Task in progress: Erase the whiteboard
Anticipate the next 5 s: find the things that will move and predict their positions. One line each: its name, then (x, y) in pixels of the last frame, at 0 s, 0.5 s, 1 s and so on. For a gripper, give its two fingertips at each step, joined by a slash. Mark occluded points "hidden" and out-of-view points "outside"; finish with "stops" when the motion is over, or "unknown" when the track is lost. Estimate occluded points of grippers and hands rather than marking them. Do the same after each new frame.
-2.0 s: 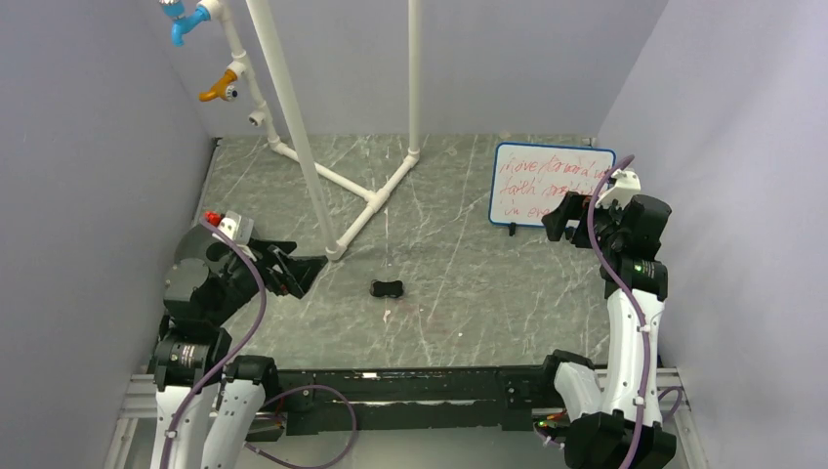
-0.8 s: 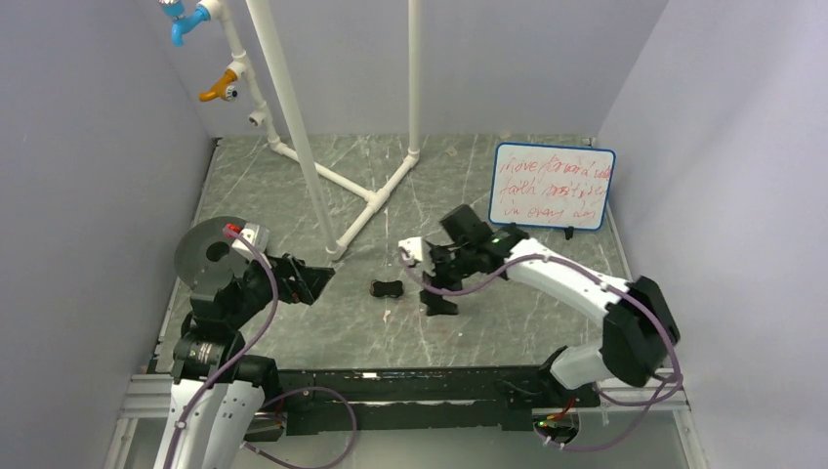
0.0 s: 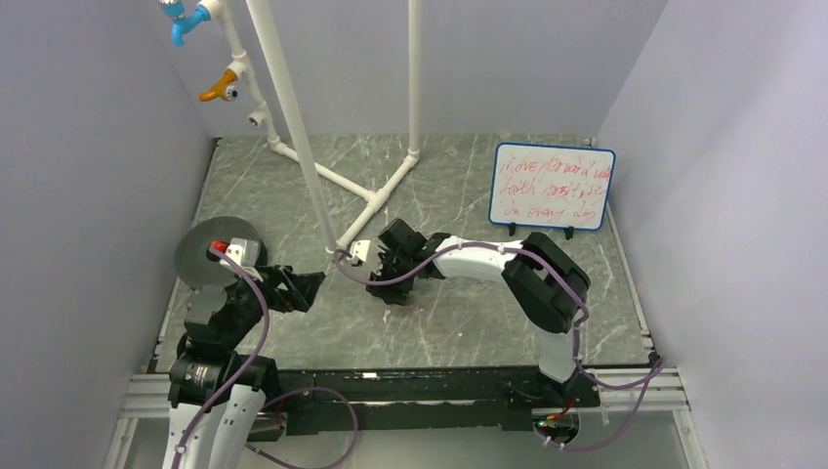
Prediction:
blue and black eraser: (384, 289) (401, 289) (472, 277) (476, 305) (476, 306) (476, 306) (475, 307) hidden hidden hidden (477, 278)
robot's left gripper: (290, 267)/(322, 272) (303, 268)/(332, 277) (364, 285)/(387, 306) (385, 287)/(408, 310) (388, 294)/(411, 315) (390, 302)/(411, 321) stops
robot's right gripper: (386, 302)/(391, 280) (402, 294)/(404, 285) (472, 285)/(476, 276) (472, 315)/(477, 298) (470, 310)/(476, 293) (479, 307)/(484, 296) (475, 315)/(476, 310) (475, 271)/(477, 267) (471, 288)/(475, 276) (465, 308)/(470, 288) (464, 290)/(473, 262)

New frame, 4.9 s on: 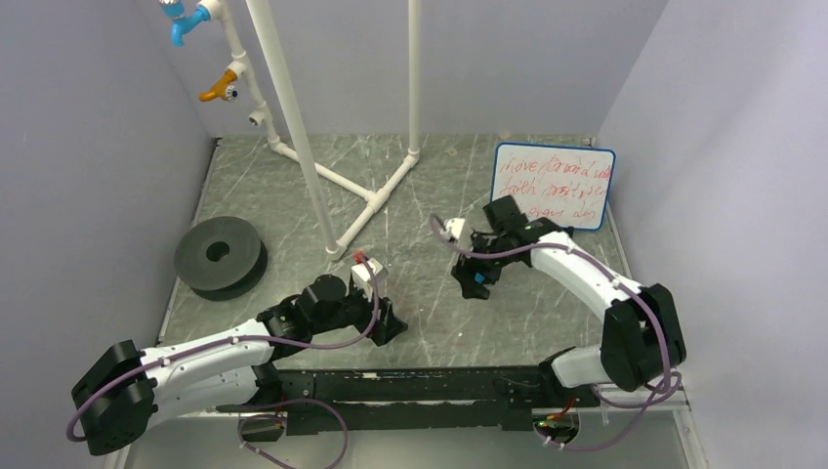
blue-framed whiteboard: (551, 187) (551, 187) (551, 187) (551, 187) (551, 187) (551, 186) (551, 182) (548, 141) (524, 134) (474, 147) (414, 180)
robot's left gripper: (385, 304)/(406, 325) (430, 262)/(448, 290) (474, 195)/(492, 209) (486, 190)/(503, 198) (488, 197)/(499, 200) (499, 202)/(501, 203) (502, 198)/(502, 199) (503, 155)/(503, 155) (476, 151)/(476, 152) (426, 165)/(427, 165) (374, 212)/(374, 212)
robot's right gripper: (463, 296)/(472, 269) (479, 275)/(493, 248) (524, 248)/(547, 233) (526, 249)/(548, 236) (526, 250)/(548, 237) (527, 250)/(549, 238) (529, 255)/(550, 242) (534, 250)/(556, 231) (533, 261)/(554, 238) (524, 276)/(544, 247) (497, 292)/(510, 259)

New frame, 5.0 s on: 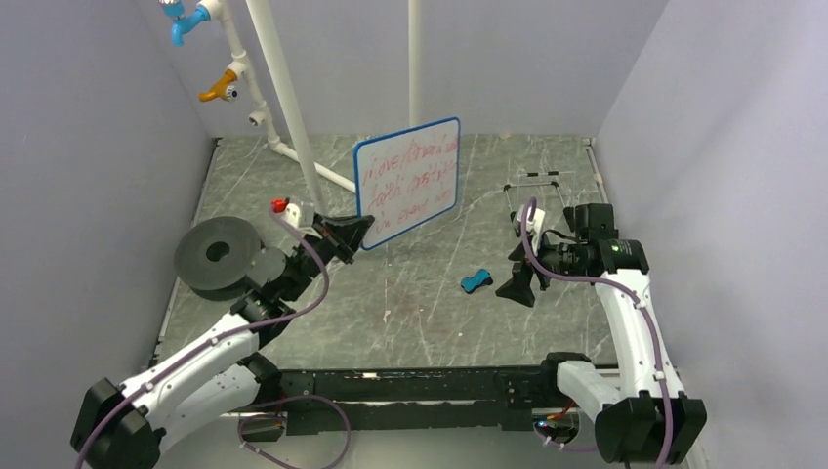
blue-framed whiteboard: (408, 184) (385, 212) (382, 225) (380, 232) (388, 235) (402, 242) (427, 256) (433, 256) stops
blue and black eraser: (476, 281) (476, 281) (476, 281) (476, 281) (476, 281) (469, 273) (449, 249) (404, 252) (403, 248) (405, 242) (407, 237)
robot's left gripper: (370, 214)/(370, 215) (353, 240)/(353, 240) (352, 253)/(352, 253) (349, 264)/(349, 264) (354, 267)/(355, 268) (361, 272)/(362, 272) (385, 284)/(385, 284) (393, 284)/(393, 284) (391, 282)/(391, 282) stops
robot's right gripper: (496, 292)/(508, 259) (486, 300)/(488, 264) (483, 311)/(477, 275) (479, 298)/(474, 272) (476, 292)/(473, 278) (474, 281)/(473, 280) (451, 253)/(452, 251) (404, 251)/(405, 248) (404, 238)/(404, 235) (403, 236)/(404, 233) (408, 228)/(409, 225)

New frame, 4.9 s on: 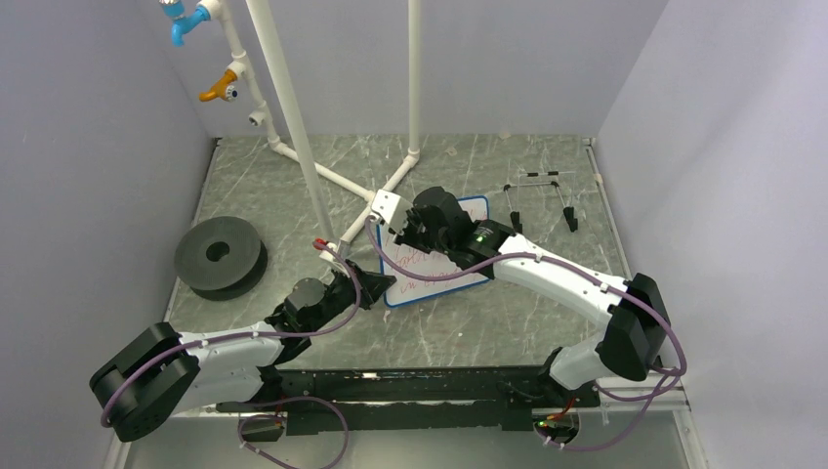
blue and black eraser: (408, 236) (404, 250) (405, 244) (404, 262) (400, 248) (405, 251) (409, 255) (410, 250) (407, 250) (410, 249) (418, 240)
robot's right gripper: (408, 228)/(409, 226) (398, 242)/(398, 240) (405, 230)/(406, 228) (401, 254)/(401, 251) (406, 229)/(406, 226) (401, 254)/(402, 252) (409, 237)/(410, 235) (408, 252)/(408, 249) (407, 251)/(407, 248) (414, 242)/(414, 240) (416, 243)/(417, 241)

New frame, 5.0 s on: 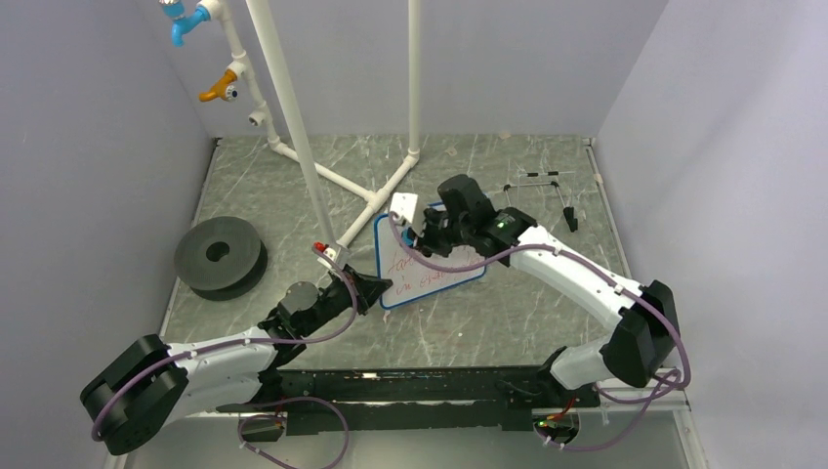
blue and black eraser: (418, 240) (426, 229) (417, 239) (410, 255) (417, 246) (411, 254) (413, 250) (412, 252) (416, 247) (420, 240) (420, 247)
robot's right gripper: (417, 242)/(418, 240) (422, 236)/(423, 233) (415, 246)/(415, 243) (414, 254)/(414, 251) (421, 246)/(421, 243) (411, 260)/(411, 257) (422, 240)/(423, 238) (415, 251)/(415, 248) (424, 240)/(425, 238) (424, 241)/(424, 239) (420, 254)/(420, 251)

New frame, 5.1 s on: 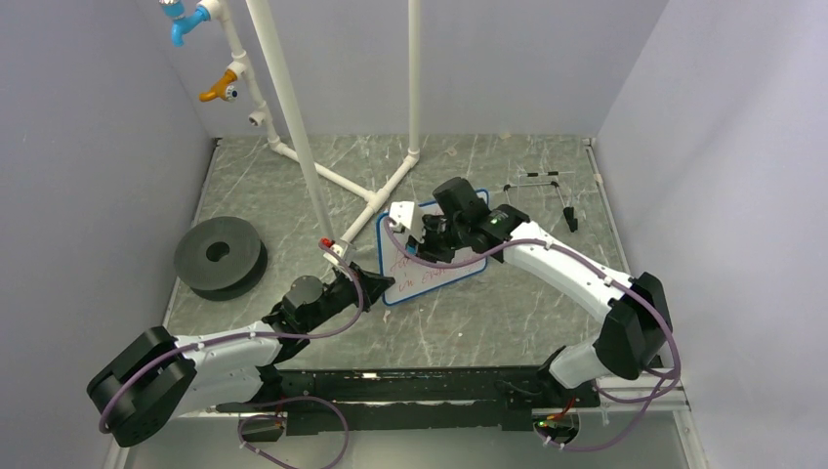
blue and black eraser: (420, 249) (427, 240) (431, 234) (435, 228) (439, 227) (442, 231) (440, 241) (441, 236) (438, 248) (443, 240) (439, 233)
robot's right gripper: (421, 253)/(421, 250) (427, 252)/(428, 249) (438, 239)/(439, 237) (428, 249)/(428, 247) (435, 231)/(436, 229) (441, 231)/(442, 229) (435, 251)/(436, 248) (442, 235)/(443, 233) (437, 255)/(437, 252) (446, 245)/(447, 242) (444, 230)/(445, 228)

